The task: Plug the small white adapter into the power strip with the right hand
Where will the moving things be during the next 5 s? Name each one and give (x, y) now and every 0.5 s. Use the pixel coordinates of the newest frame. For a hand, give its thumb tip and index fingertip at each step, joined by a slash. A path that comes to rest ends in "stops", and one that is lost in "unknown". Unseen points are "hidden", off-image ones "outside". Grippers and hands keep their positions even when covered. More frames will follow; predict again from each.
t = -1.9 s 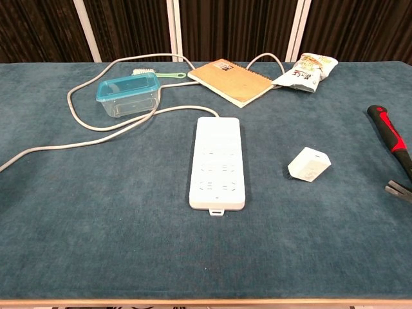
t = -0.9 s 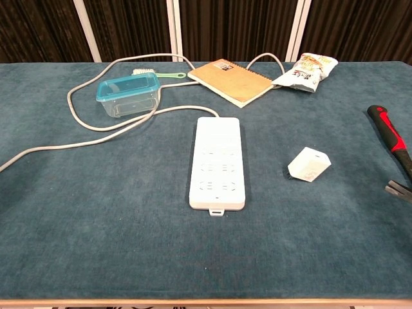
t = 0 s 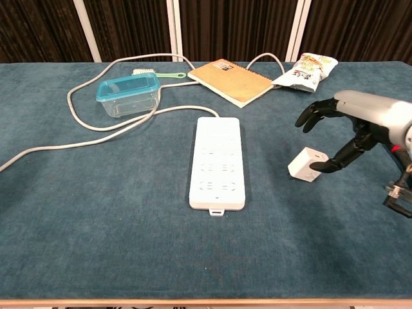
small white adapter: (309, 164) (309, 164) (309, 164) (309, 165) (300, 154) (274, 125) (242, 114) (241, 123) (241, 130) (237, 134) (234, 135)
right robot hand: (312, 166)/(305, 131) (309, 164)/(306, 142) (313, 167)/(311, 149) (314, 171)/(312, 152) (304, 159)/(304, 141) (278, 131)/(277, 111) (245, 119)/(242, 98) (245, 130)/(241, 108) (244, 137)/(241, 116) (238, 141)/(236, 120) (234, 141)/(233, 120)

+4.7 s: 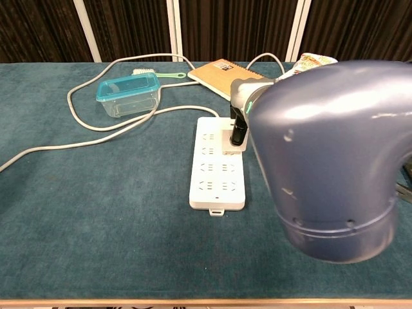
small white adapter: (235, 135) (233, 135) (232, 133) (234, 133) (237, 140) (236, 141) (229, 142) (223, 143) stops
white power strip: (218, 164) (218, 164) (218, 164) (218, 164) (218, 164) (215, 165) (207, 166) (202, 166) stops
right robot hand: (235, 142)/(234, 120) (233, 141)/(233, 120) (232, 138)/(233, 118) (235, 139)/(235, 118) (238, 148)/(238, 127) (236, 151)/(236, 130) (228, 154)/(229, 132) (223, 159)/(221, 124) (228, 142)/(219, 100) (210, 91)/(208, 60) (173, 23)/(179, 20)

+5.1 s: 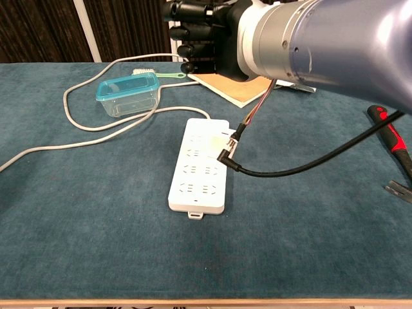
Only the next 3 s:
right robot hand: (165, 10)/(172, 13) (195, 50)/(192, 57) (200, 77)/(201, 80) (194, 75)/(195, 79) (191, 80)/(192, 84) (186, 81)/(187, 85) (183, 82)/(185, 86)

